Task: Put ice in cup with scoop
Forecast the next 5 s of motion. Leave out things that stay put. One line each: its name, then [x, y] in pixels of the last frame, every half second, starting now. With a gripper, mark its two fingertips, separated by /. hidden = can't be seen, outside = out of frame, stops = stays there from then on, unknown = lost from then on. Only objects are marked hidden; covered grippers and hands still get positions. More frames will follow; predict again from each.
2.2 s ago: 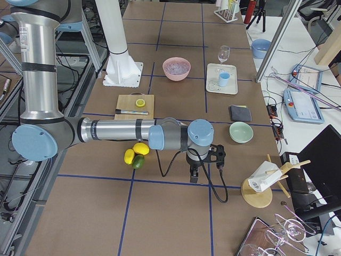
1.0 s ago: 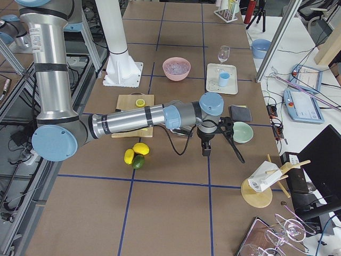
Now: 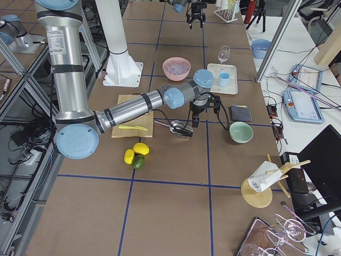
metal ice scoop: [179, 128] [179, 128] [179, 128] [179, 128] [179, 128] [179, 128] [179, 128] [187, 116] [199, 100] [204, 89] [203, 83]
robot's left gripper: [201, 29]/[191, 30] [195, 38]/[184, 38] [192, 43]/[182, 41] [190, 46]/[179, 44] stops
robot's right gripper: [194, 112]/[194, 126] [187, 103]/[184, 115] [176, 109]/[171, 121] [168, 116]/[163, 127] [164, 118]/[161, 128] [163, 122]/[161, 128] [163, 124]/[161, 128] [169, 120]/[168, 123] [182, 107]/[183, 110] [192, 93]/[194, 95] [191, 92]/[193, 93]

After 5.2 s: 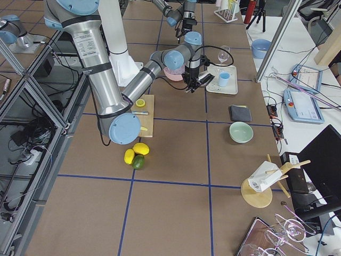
metal ice scoop: [203, 81] [199, 79] [195, 77] [191, 75] [187, 71] [183, 68] [181, 68] [179, 68] [178, 69] stops
robot's left gripper: [190, 46]/[179, 44] [190, 47]/[179, 45] [188, 50]/[177, 49] [183, 57]/[172, 56] [180, 60]/[169, 59] [181, 63]/[170, 63] [182, 63]/[171, 63] [182, 63]/[171, 63] [182, 63]/[170, 63] [180, 63]/[169, 63] [177, 64]/[166, 62]
robot's right gripper: [190, 91]/[192, 92] [189, 87]/[191, 89] [189, 85]/[192, 86] [182, 81]/[185, 81] [179, 77]/[182, 77] [177, 74]/[180, 74] [176, 72]/[179, 72] [173, 72]/[176, 73] stops

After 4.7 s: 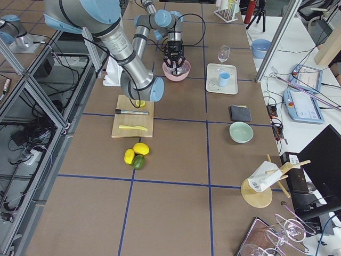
robot's right gripper: [173, 75]/[176, 75] [173, 74]/[176, 74] [173, 74]/[176, 73] [173, 70]/[177, 69] [173, 71]/[177, 70] [173, 73]/[176, 73] [173, 78]/[176, 78] [173, 80]/[176, 80] [173, 80]/[176, 80] [173, 81]/[175, 81] [173, 83]/[176, 83]

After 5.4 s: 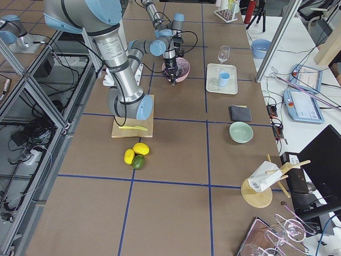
metal ice scoop: [176, 74] [177, 75] [179, 70] [182, 65] [189, 57] [196, 54] [203, 56] [209, 63] [214, 68] [215, 70] [216, 72]
robot's left gripper: [178, 63]/[167, 62] [179, 63]/[168, 62] [179, 63]/[168, 61] [180, 62]/[169, 61] [188, 55]/[178, 55] [200, 45]/[190, 47] [212, 27]/[204, 31] [215, 10]/[209, 16] [214, 1]/[210, 7] stops
robot's right gripper: [173, 84]/[175, 84] [173, 87]/[176, 86] [174, 84]/[177, 84] [176, 79]/[179, 80] [181, 73]/[184, 73] [187, 68]/[190, 69] [191, 72]/[194, 73] [197, 75]/[199, 76] [201, 77]/[203, 78] [203, 72]/[205, 74] [201, 76]/[203, 77]

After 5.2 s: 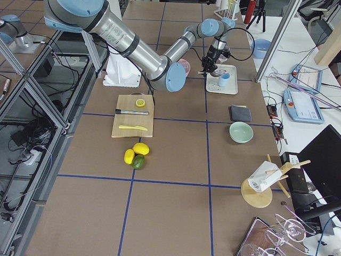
metal ice scoop: [216, 73] [215, 73] [215, 72] [214, 72] [213, 71] [212, 71] [212, 69] [212, 65] [210, 68] [202, 87] [195, 105]
robot's right gripper: [202, 75]/[204, 77] [202, 72]/[204, 73] [199, 71]/[201, 72] [196, 71]/[198, 73] [196, 69]/[198, 71] [195, 69]/[197, 70] [195, 67]/[196, 68] [195, 64]/[197, 66] [197, 62]/[198, 63] [190, 81]/[190, 83] [174, 106]/[174, 109]

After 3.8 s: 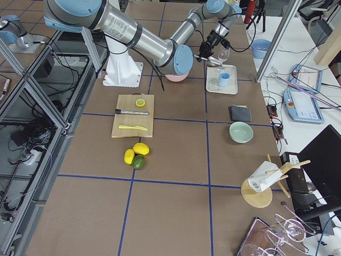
metal ice scoop: [213, 62] [205, 81] [197, 99] [190, 112] [183, 120] [178, 125] [178, 123] [179, 124] stops
robot's right gripper: [197, 61]/[198, 62] [194, 74]/[194, 75] [177, 98]/[178, 101] [168, 116]/[168, 119] [160, 122]/[160, 124] [158, 125]/[158, 128] [159, 122]/[159, 124] [161, 124]/[161, 126] [162, 124]/[162, 126] [165, 121]/[164, 126] [173, 114]/[171, 125]

